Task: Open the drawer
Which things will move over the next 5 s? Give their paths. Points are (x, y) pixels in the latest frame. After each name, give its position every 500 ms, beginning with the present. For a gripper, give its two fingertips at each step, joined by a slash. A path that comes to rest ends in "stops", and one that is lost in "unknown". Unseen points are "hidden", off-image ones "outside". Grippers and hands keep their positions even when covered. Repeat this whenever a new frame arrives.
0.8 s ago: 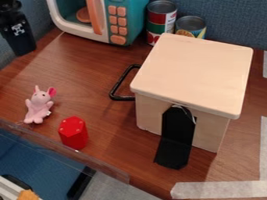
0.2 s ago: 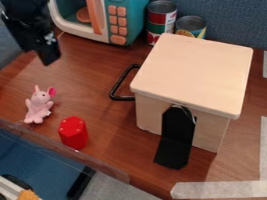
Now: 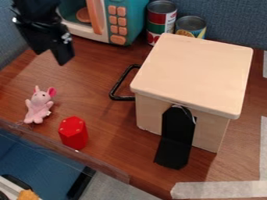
wooden drawer with red front and black handle: (174, 90) (174, 90) (174, 90) (174, 90) (166, 88) (147, 84) (127, 81) (115, 78) stops
black robot gripper: (40, 53)/(66, 63) (74, 67)/(99, 73) (89, 77)/(116, 83) (97, 85)/(119, 88) (96, 87)/(114, 88) (83, 82)/(94, 83) (69, 76)/(74, 78) (56, 72)/(62, 74) (54, 72)/(65, 75) (52, 58)/(74, 65) (77, 38)/(104, 49)

